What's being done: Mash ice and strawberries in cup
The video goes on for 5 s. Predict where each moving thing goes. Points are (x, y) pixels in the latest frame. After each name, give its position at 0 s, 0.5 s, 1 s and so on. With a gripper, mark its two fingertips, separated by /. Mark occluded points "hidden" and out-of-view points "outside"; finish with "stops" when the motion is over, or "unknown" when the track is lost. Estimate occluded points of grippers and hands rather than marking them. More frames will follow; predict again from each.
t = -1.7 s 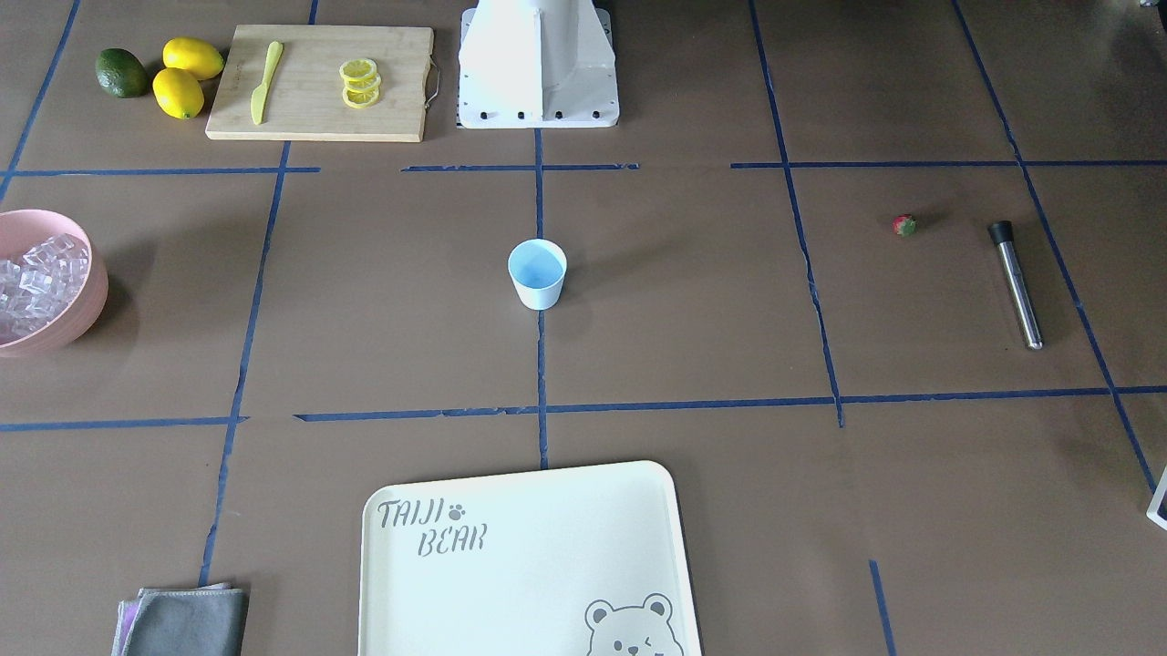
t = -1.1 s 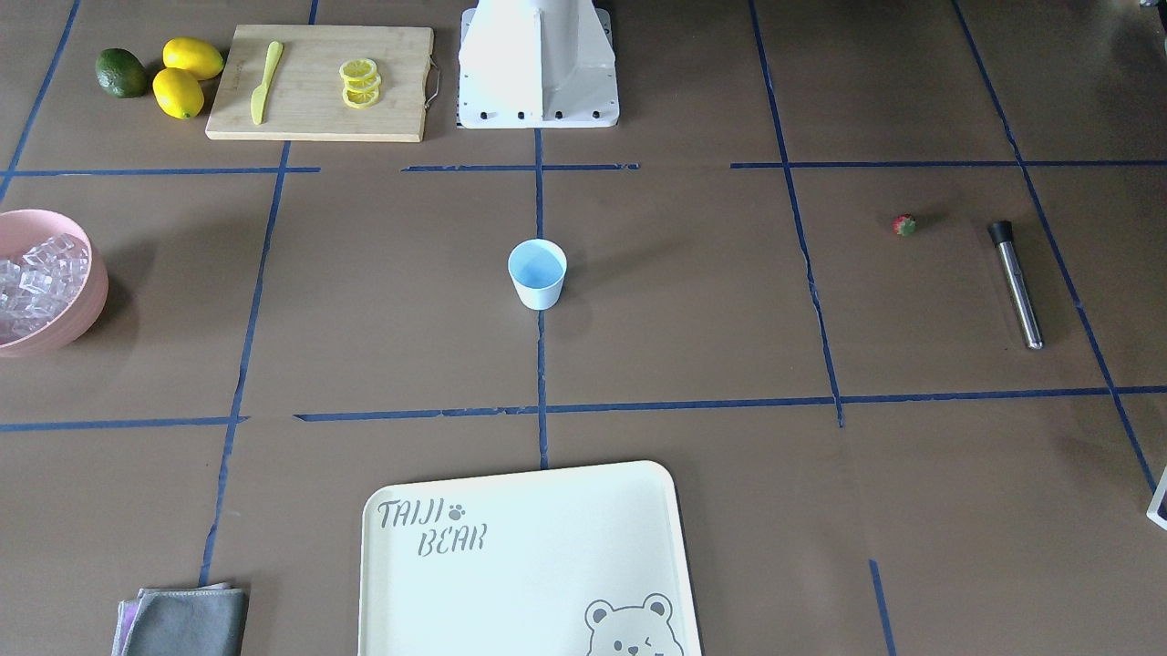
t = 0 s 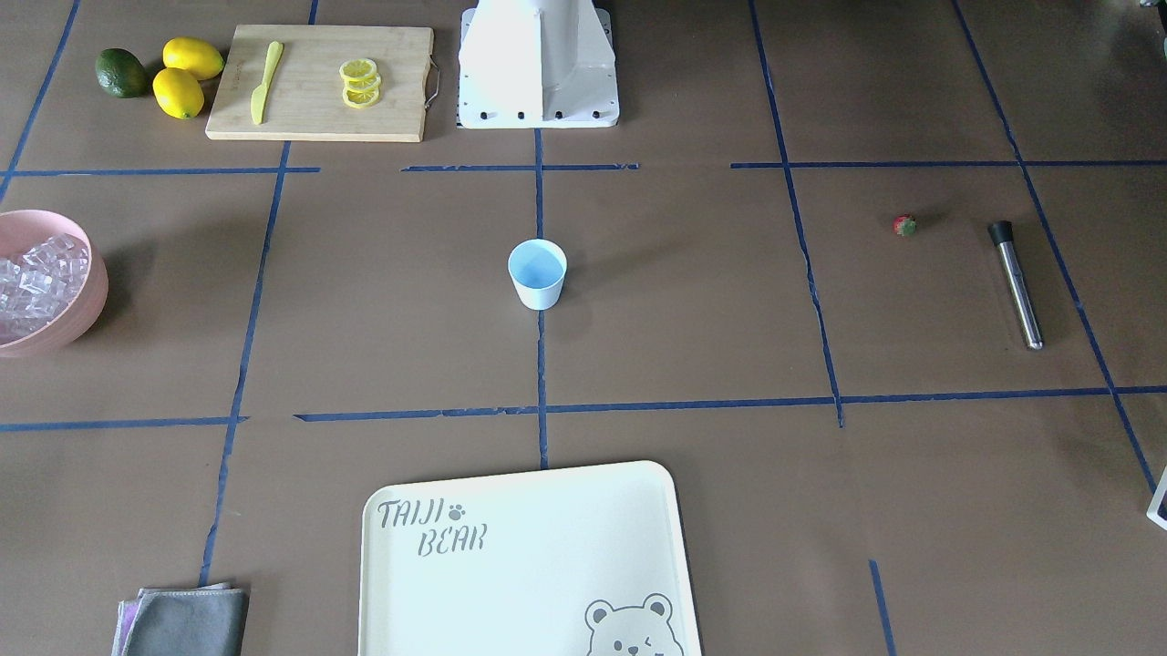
robot's right gripper: outside (27, 258)/outside (57, 262)/outside (71, 269)/outside (69, 274)/(3, 286) (65, 278)/(10, 288) (68, 279)/(18, 288) (66, 280)/(25, 287) (62, 282)/(24, 288) (54, 284)/(33, 288) (57, 281)/(39, 284)

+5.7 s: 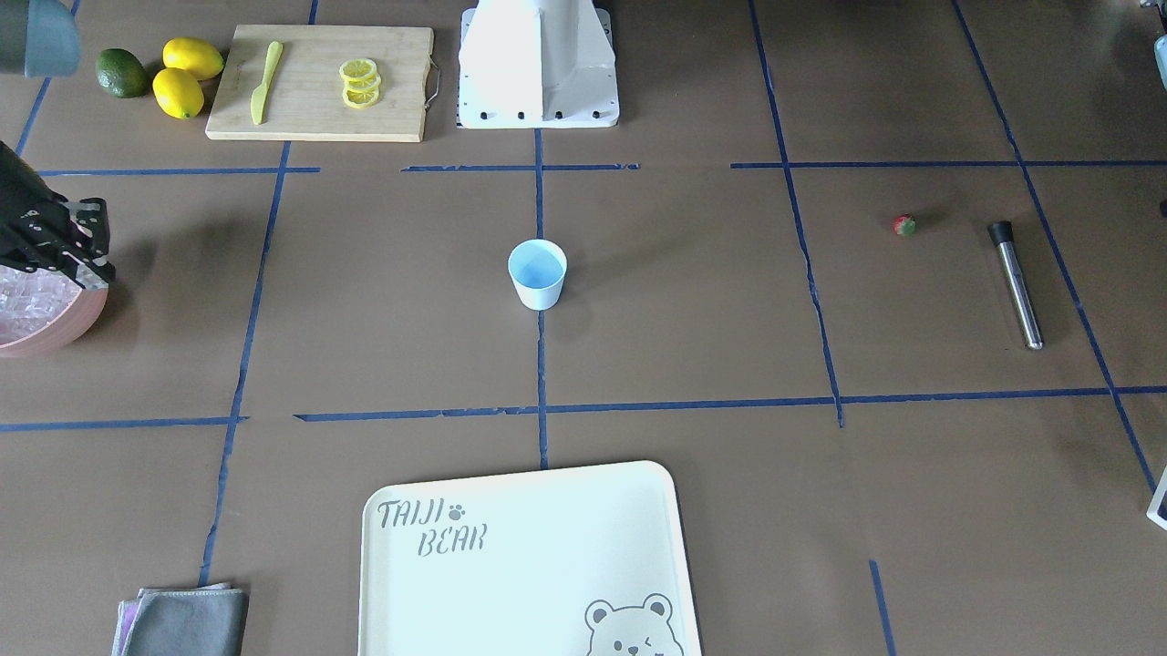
clear ice cube: (91, 277) (264, 272) (361, 265) (409, 258) (451, 254) (484, 257) (517, 260) (541, 262) (543, 259) (537, 254) hidden
robot's right gripper: (114, 279)/(95, 283) (288, 283)/(270, 286) (418, 270)/(400, 272) (450, 260)/(432, 261) (456, 257)/(438, 259) (497, 236)/(480, 239) (541, 252)/(525, 253) (551, 280)/(535, 281) (552, 274)/(536, 275) (545, 265)/(529, 267) (551, 263)/(515, 265)

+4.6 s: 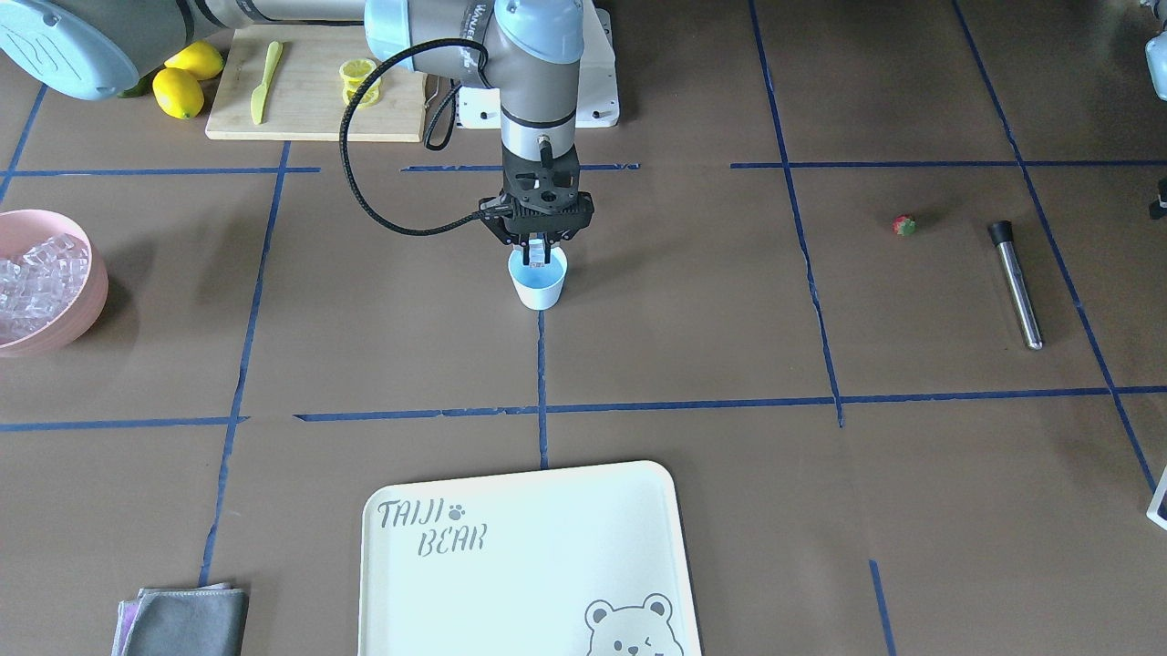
robot's right gripper: (545, 265)/(528, 266) (555, 261)/(511, 264) (549, 254)/(491, 259) (419, 253)/(353, 265) (260, 249)/(175, 266) (120, 244)/(28, 264) (64, 254)/outside (40, 262)/outside (32, 269)/outside (45, 267)/outside (44, 266)/outside

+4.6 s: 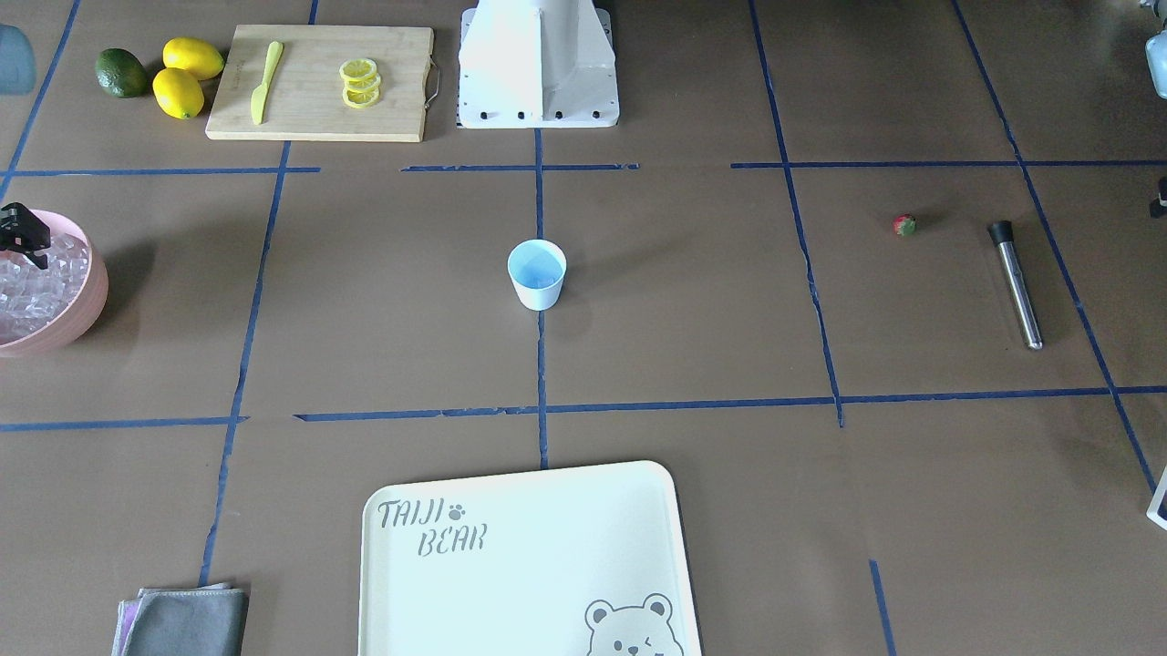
clear ice cube: (7, 272) (7, 272) (7, 272) (7, 272) (22, 263) (44, 250) (200, 256) (356, 263) (512, 269) (529, 266) (536, 262)
robot's right gripper: (45, 266)/outside (43, 265)/outside (40, 266)/outside (24, 271)/(3, 275) (28, 255)/(9, 258) (64, 250)/(43, 254) (228, 260)/(207, 264) (397, 261)/(378, 263) (528, 271)/(510, 272) (551, 267)/(535, 267) (546, 263)/(530, 263)

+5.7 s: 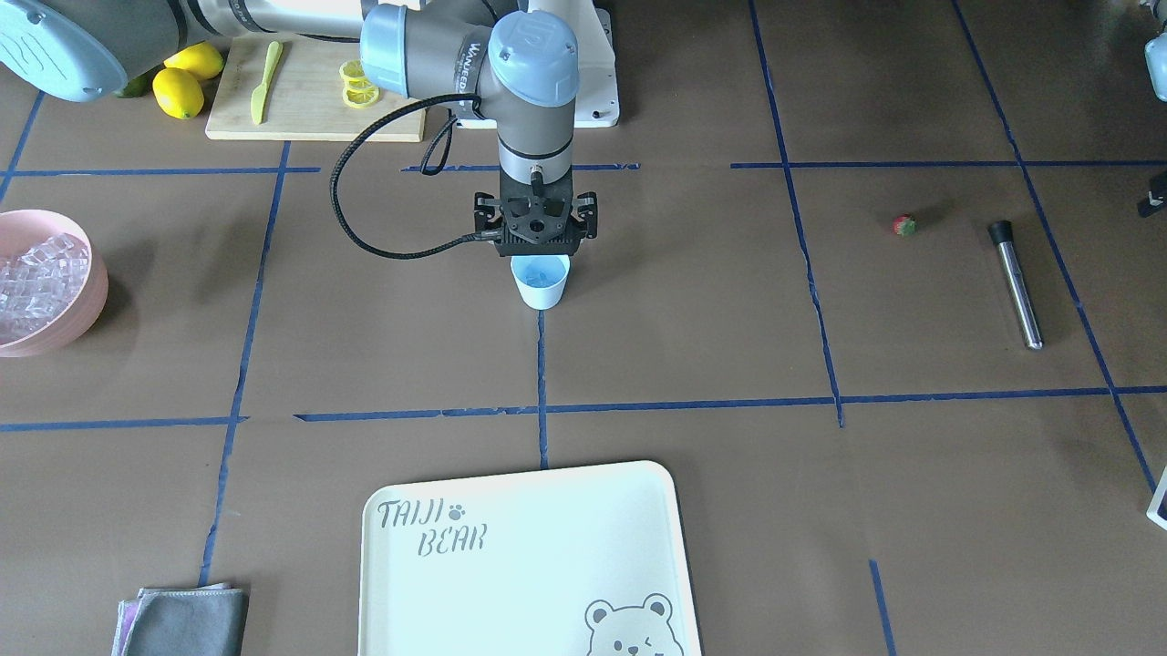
robot's right gripper: (566, 258)/(509, 258) (558, 262)/(490, 262) (391, 291)/(314, 297) (167, 284)/(80, 299) (72, 272)/outside (38, 293)/outside (24, 296)/outside (23, 295)/outside (16, 300)/outside (8, 299)/outside (46, 285)/(25, 289)

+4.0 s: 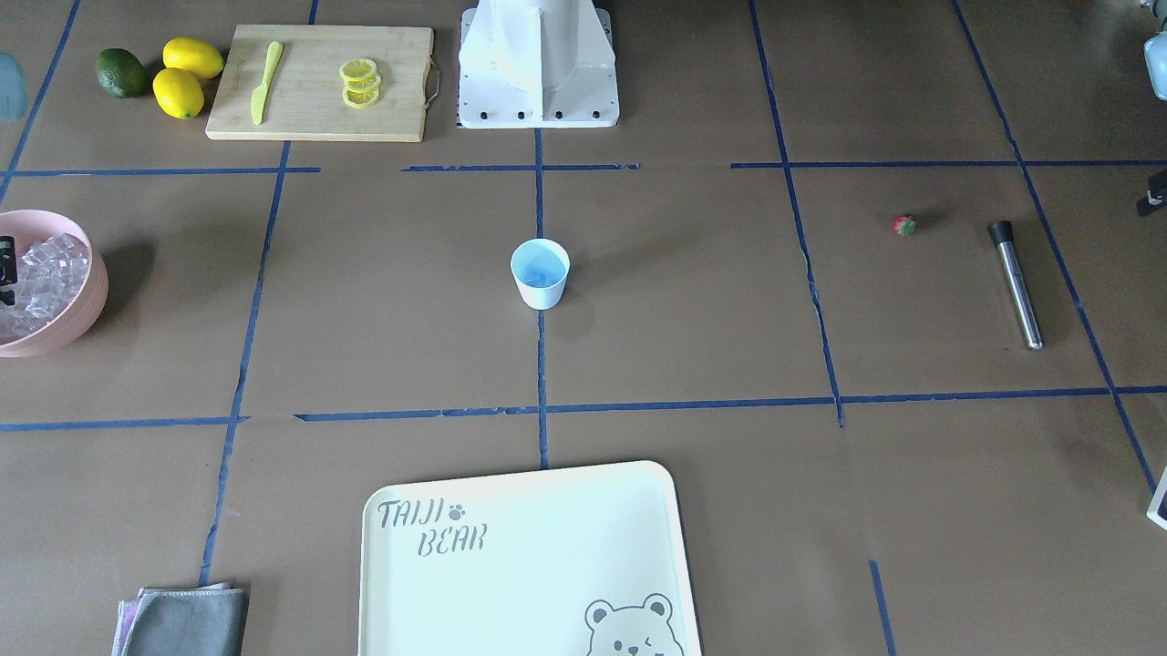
clear ice cube: hidden hidden hidden (246, 270) (394, 251) (510, 240) (523, 253) (535, 265) (545, 275) stops
robot's right gripper: (16, 301)/outside (7, 299)/outside (54, 285)/(32, 289) (250, 275)/(229, 278) (451, 255)/(433, 256) (529, 252)/(512, 253) (548, 255)/(532, 256) (559, 253)/(527, 253) (574, 248)/(506, 250) (491, 289)/(415, 294) (254, 338)/(163, 356)

